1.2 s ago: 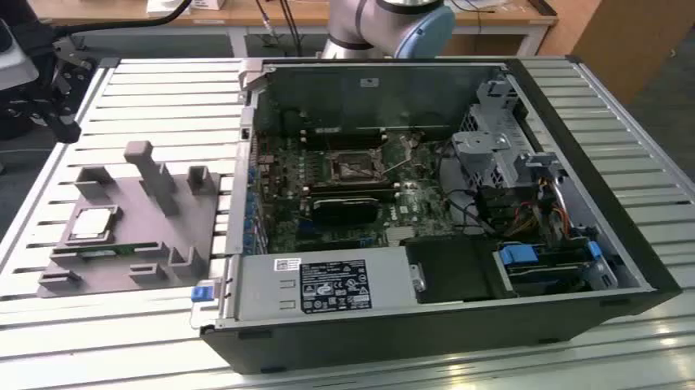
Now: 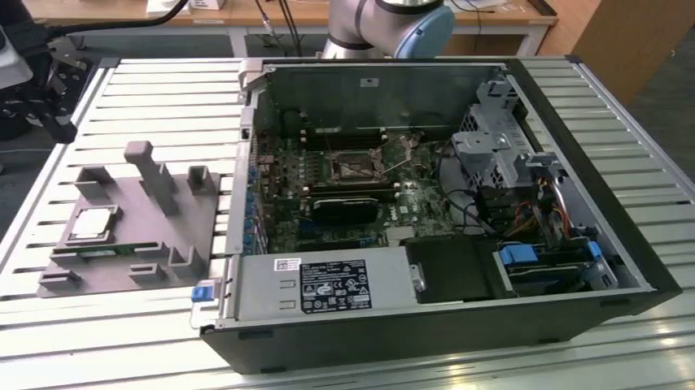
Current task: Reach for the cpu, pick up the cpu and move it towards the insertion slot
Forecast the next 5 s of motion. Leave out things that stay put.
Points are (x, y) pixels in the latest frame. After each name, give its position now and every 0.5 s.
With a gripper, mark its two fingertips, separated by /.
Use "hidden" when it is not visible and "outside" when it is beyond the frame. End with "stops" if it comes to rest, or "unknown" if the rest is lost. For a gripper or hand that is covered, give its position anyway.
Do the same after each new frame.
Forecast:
gripper: (78, 138)/(78, 138) (71, 139)/(70, 139) (64, 140)/(63, 140) (57, 141)/(56, 141) (48, 142)/(48, 142) (37, 144)/(37, 144) (30, 145)/(29, 145) (36, 147)/(27, 147) (50, 151)/(20, 152) (63, 155)/(15, 157) (73, 158)/(12, 161)

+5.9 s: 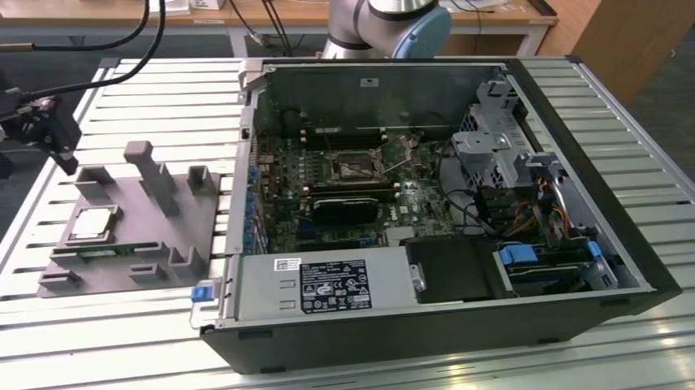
gripper: (79, 169)/(21, 171) (82, 176)/(24, 179) (85, 182)/(28, 185) (89, 187)/(32, 190) (92, 192)/(37, 195) (95, 196)/(41, 200) (99, 201)/(45, 204) (102, 205)/(49, 208) (105, 208)/(53, 212) (109, 212)/(57, 215) (112, 215)/(62, 219)

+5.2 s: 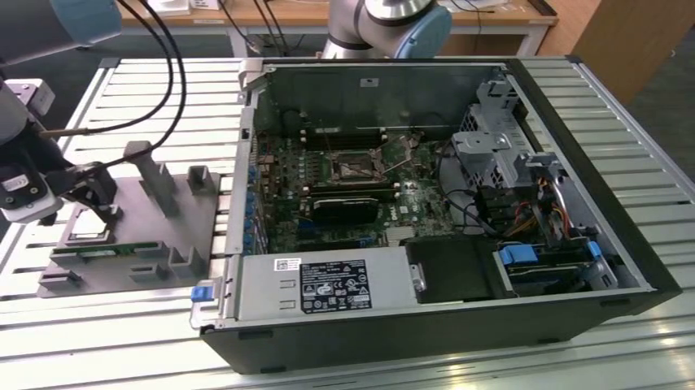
gripper: (114, 217)/(64, 220) (114, 217)/(64, 220) (117, 215)/(68, 218) (119, 217)/(71, 220) (118, 220)/(76, 222) (119, 221)/(77, 223) (118, 222)/(82, 224) stops

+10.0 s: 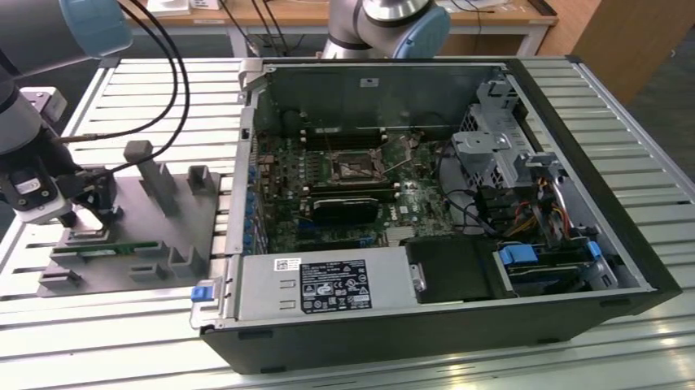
square silver CPU: (90, 221) (87, 218) (84, 214) (80, 212) (77, 209) (75, 208) (73, 206) (71, 204) (69, 201) (67, 199) (65, 197)
gripper: (113, 220)/(82, 222) (111, 218)/(80, 219) (109, 214)/(77, 216) (106, 211)/(74, 213) (105, 209)/(72, 211) (103, 207)/(70, 209) (101, 205)/(68, 207) (99, 203)/(66, 204) (97, 200)/(64, 202) stops

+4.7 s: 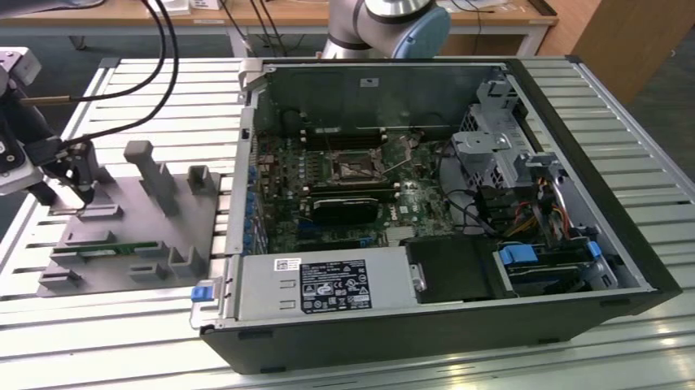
square silver CPU: (66, 198) (64, 196) (62, 193) (60, 191) (58, 188) (55, 185) (52, 182) (49, 177) (42, 171) (35, 165) (27, 157)
gripper: (95, 198)/(62, 200) (94, 197)/(60, 198) (92, 195)/(58, 196) (90, 192)/(55, 193) (87, 188)/(52, 190) (84, 184)/(49, 186) (81, 180)/(44, 182) (79, 179)/(43, 180) (77, 176)/(40, 177) (69, 166)/(31, 167) (61, 156)/(22, 157)

